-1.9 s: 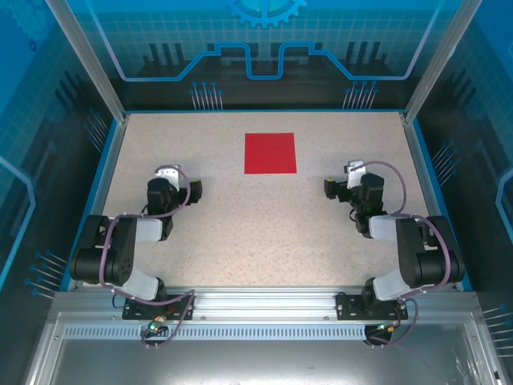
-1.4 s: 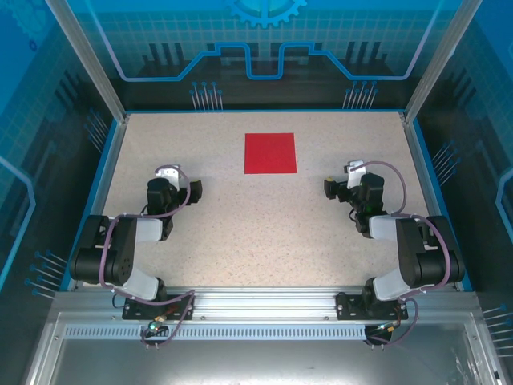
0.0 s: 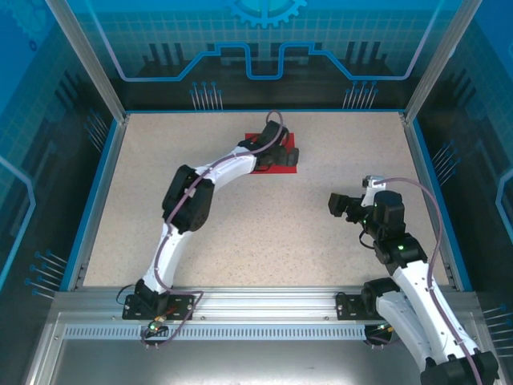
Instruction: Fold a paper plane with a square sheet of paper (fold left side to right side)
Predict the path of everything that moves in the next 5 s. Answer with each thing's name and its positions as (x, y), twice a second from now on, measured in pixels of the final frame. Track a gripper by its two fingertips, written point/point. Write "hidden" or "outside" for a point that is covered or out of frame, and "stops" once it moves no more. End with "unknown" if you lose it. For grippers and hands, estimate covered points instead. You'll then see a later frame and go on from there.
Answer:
red square paper sheet: (270, 153) (269, 154) (269, 169) (269, 192) (269, 205) (269, 205) (268, 204) (267, 204) (267, 204) (269, 193) (268, 189)
robot's left gripper: (266, 153)/(291, 156) (259, 166)/(283, 169) (258, 179)/(283, 184) (259, 210)/(285, 216) (257, 215)/(284, 219) (247, 217)/(264, 213) (248, 218)/(262, 215) (250, 217)/(262, 214) (246, 213)/(261, 210) (224, 196)/(242, 193) (239, 192)/(249, 192)
robot's right gripper: (335, 194)/(362, 196) (336, 197)/(363, 200) (336, 199)/(363, 202) (334, 200)/(361, 205) (316, 205)/(343, 208) (280, 184)/(305, 182) (269, 194)/(293, 190) (268, 199)/(290, 197) (272, 209)/(280, 208) (279, 195)/(283, 195) (277, 197)/(279, 197)

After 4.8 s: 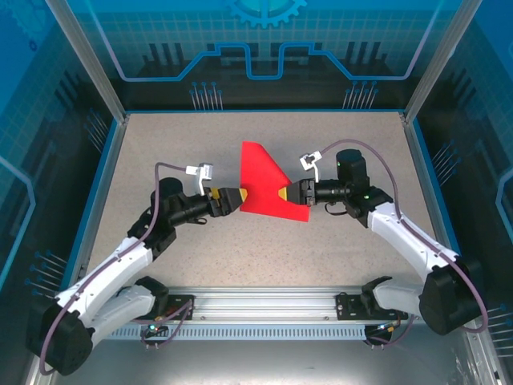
red square paper sheet: (269, 186) (266, 192) (264, 202) (262, 212) (263, 214) (266, 214) (270, 213) (273, 213) stops
robot's left gripper: (232, 191)/(246, 192) (248, 194)/(249, 194) (248, 209)/(248, 209) (242, 218)/(242, 218) (241, 218)/(241, 218) (244, 217)/(244, 217) (251, 211)/(260, 208) (267, 213)/(277, 209) (271, 215)/(275, 214) (271, 216)/(275, 214) (257, 213)/(267, 211)
robot's right gripper: (280, 193)/(282, 192) (277, 199)/(280, 198) (296, 205)/(317, 202) (297, 215)/(308, 216) (290, 225)/(294, 226) (282, 219)/(285, 219) (282, 224)/(285, 224) (284, 224)/(288, 224) (282, 203)/(290, 207) (277, 204)/(279, 205) (284, 211)/(285, 211)

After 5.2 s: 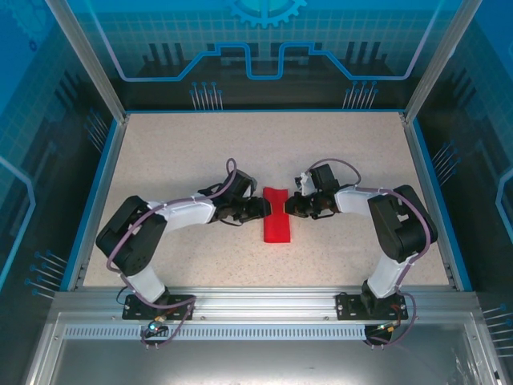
robot's left gripper: (258, 215)/(269, 212) (262, 220)/(271, 218) (262, 219)/(272, 218) (262, 220)/(273, 218) (262, 220)/(273, 219) (262, 220)/(273, 219) (262, 220)/(273, 219) (257, 212)/(272, 211) (275, 213)/(280, 213) (265, 219)/(269, 219) (253, 218)/(258, 217)
robot's right gripper: (284, 211)/(285, 211) (283, 210)/(286, 211) (293, 205)/(304, 207) (300, 206)/(312, 208) (300, 207)/(313, 209) (288, 217)/(294, 218) (282, 219)/(286, 220) stops

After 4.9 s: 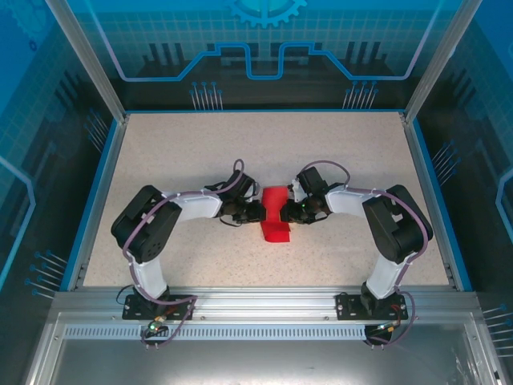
robot's left gripper: (259, 218)/(263, 218) (265, 216)/(269, 216) (270, 223)/(274, 223) (270, 223)/(274, 223) (271, 230)/(275, 230) (267, 252)/(270, 253) (269, 223)/(273, 223) (274, 232)/(278, 232) (274, 231)/(277, 231) (274, 231)/(277, 231) (268, 215)/(273, 214)
robot's right gripper: (282, 220)/(287, 221) (282, 220)/(286, 221) (281, 219)/(286, 220) (274, 203)/(278, 204) (275, 210)/(279, 210) (275, 210)/(279, 211) (275, 210)/(278, 211) (274, 208)/(279, 209) (286, 207)/(291, 208) (286, 238)/(290, 239) (287, 239)/(290, 239)

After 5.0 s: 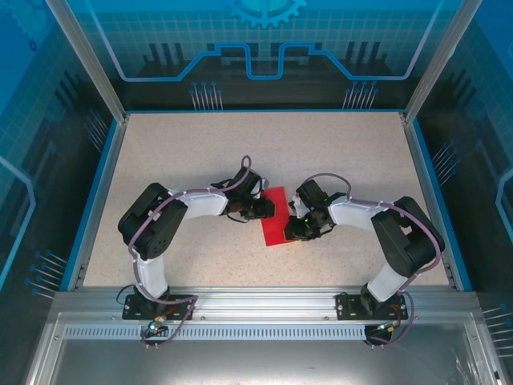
robot's left gripper: (268, 215)/(273, 214) (268, 214)/(273, 214) (264, 208)/(269, 207) (261, 192)/(266, 191) (257, 187)/(264, 185) (255, 205)/(262, 203) (265, 225)/(272, 223) (265, 225)/(272, 223) (265, 224)/(273, 222) (257, 218)/(271, 219) (274, 235)/(290, 248)
robot's right gripper: (287, 239)/(290, 239) (288, 239)/(291, 239) (288, 238)/(291, 238) (288, 238)/(291, 238) (286, 240)/(290, 241) (294, 225)/(311, 226) (298, 228)/(316, 232) (292, 230)/(307, 235) (286, 223)/(297, 229) (280, 214)/(289, 221) (277, 196)/(286, 203)

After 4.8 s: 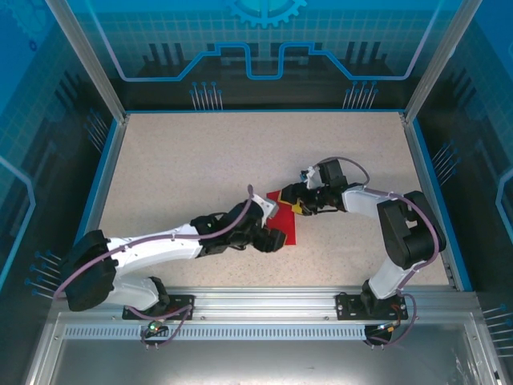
robot's left gripper: (266, 228)/(282, 237) (282, 233)/(299, 247) (278, 228)/(292, 239) (283, 233)/(283, 233) (281, 232)/(282, 232) (277, 228)/(277, 228) (274, 228)/(274, 228) stops
robot's right gripper: (279, 200)/(287, 207) (277, 194)/(285, 201) (275, 195)/(284, 202) (276, 196)/(284, 203) (285, 179)/(297, 188) (302, 212)/(305, 214) (291, 240)/(291, 240) stops

